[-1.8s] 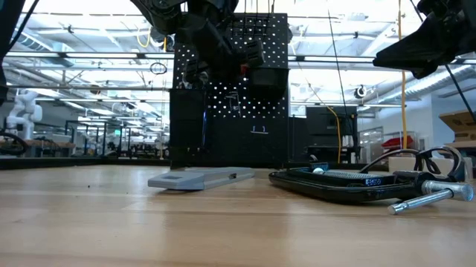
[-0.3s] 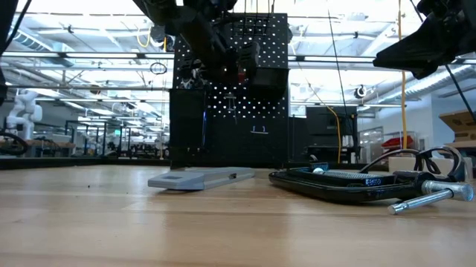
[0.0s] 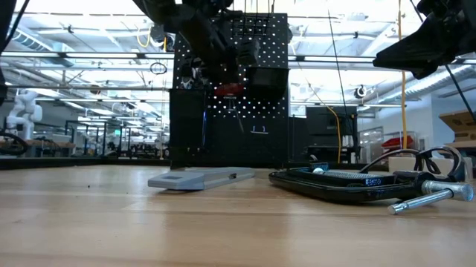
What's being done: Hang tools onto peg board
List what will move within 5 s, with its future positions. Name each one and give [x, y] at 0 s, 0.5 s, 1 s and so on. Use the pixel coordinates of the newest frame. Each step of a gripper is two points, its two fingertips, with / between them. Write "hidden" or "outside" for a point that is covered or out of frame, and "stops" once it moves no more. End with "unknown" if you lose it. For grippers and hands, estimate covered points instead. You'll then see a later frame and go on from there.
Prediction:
red T-handle hex key: [231, 98] [230, 98] [230, 98] [231, 98] [233, 98] [233, 98] [233, 98] [234, 97] [234, 88] [233, 76] [232, 71]
robot's left gripper: [231, 81]/[238, 80] [232, 76]/[239, 76] [226, 64]/[230, 65] [230, 84]/[233, 85] [229, 77]/[232, 80] [227, 78]/[231, 82] [228, 85]/[235, 88] [227, 92]/[234, 96] [232, 92]/[232, 93] [229, 70]/[231, 71] [228, 68]/[230, 69]

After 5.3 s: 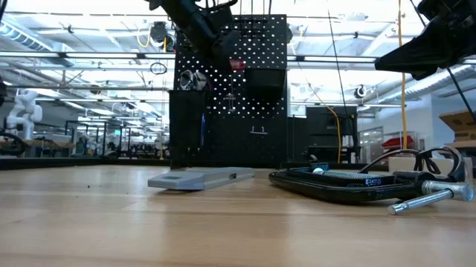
red T-handle hex key: [231, 73] [227, 81] [227, 90] [228, 99] stops
robot's left gripper: [229, 71]/[230, 71] [223, 78]/[225, 78] [220, 77]/[226, 78] [219, 65]/[225, 65] [211, 49]/[217, 48] [207, 47]/[212, 44] [193, 50]/[197, 43] [186, 88]/[189, 80] [202, 78]/[201, 69] [208, 72]/[207, 63] [209, 69]/[209, 61]
robot's right gripper: [381, 62]/[376, 66] [380, 61]/[376, 66] [380, 61]/[376, 65] [380, 61]/[376, 65] [380, 58]/[376, 64] [378, 51]/[374, 58] [375, 35]/[371, 44] [348, 48]/[348, 55] [331, 73]/[329, 80] [315, 92]/[311, 94] [312, 154]/[307, 151]

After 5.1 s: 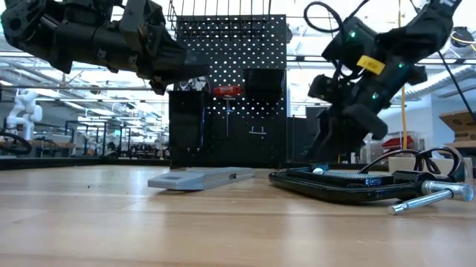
small metal hook: hidden hidden hidden [293, 128] [279, 88] [269, 60] [266, 66] hidden hidden hidden hidden
robot's left gripper: [209, 69]/[209, 62] [212, 75]/[213, 69] [213, 74]/[212, 68] [213, 75]/[212, 68] [213, 76]/[212, 69] [214, 68]/[214, 60] [214, 67]/[214, 58] [214, 63]/[214, 54] [214, 63]/[214, 54] [214, 66]/[214, 57] [214, 70]/[214, 61]
robot's right gripper: [312, 163]/[307, 159] [310, 181]/[303, 176] [305, 185]/[302, 183] [292, 131]/[290, 130] [278, 59]/[280, 60] [273, 59]/[278, 62] [264, 67]/[270, 70] [264, 66]/[278, 72] [272, 51]/[285, 58] [311, 43]/[322, 52] [329, 58]/[338, 71]

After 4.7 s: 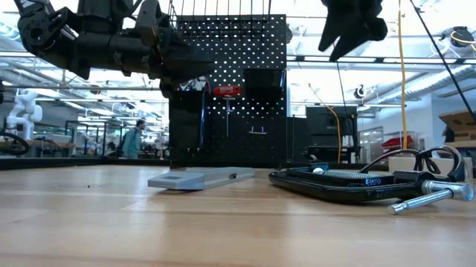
small metal hook: hidden hidden hidden hidden hidden hidden hidden hidden hidden [320, 40] [271, 41]
robot's left gripper: [214, 67]/[214, 58] [214, 68]/[213, 59] [212, 65]/[209, 55] [209, 78]/[206, 69] [205, 92]/[201, 85] stops
robot's right gripper: [321, 51]/[331, 61] [350, 78]/[360, 92] [428, 82]/[437, 105] [470, 102]/outside outside outside outside outside [386, 19]/[387, 19] [311, 47]/[311, 47] [269, 48]/[269, 48]

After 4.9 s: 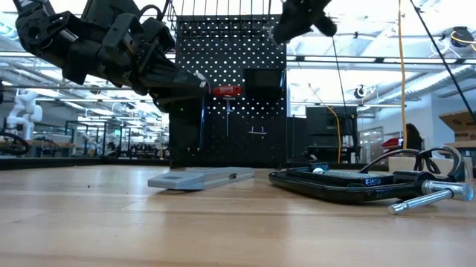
small metal hook: [272, 36] [267, 59] [260, 62] hidden hidden hidden hidden hidden hidden hidden hidden
robot's right gripper: [274, 43]/[274, 43] [270, 63]/[270, 63] [264, 66]/[266, 66] [262, 64]/[268, 67] [274, 47]/[281, 52] [305, 41]/[311, 48] [349, 8]/[353, 21] [468, 62]/[469, 73] outside outside outside

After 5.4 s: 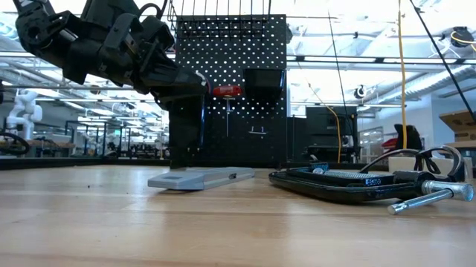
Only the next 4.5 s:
small metal hook: hidden hidden hidden hidden [282, 46] [277, 55] [271, 63] hidden hidden hidden
robot's right gripper: outside outside outside [352, 48]/[352, 48] [275, 46]/[275, 46] [263, 55]/[263, 55] [268, 62]/[268, 62] [273, 68]/[273, 68] [271, 68]/[277, 69] [269, 65]/[276, 66]

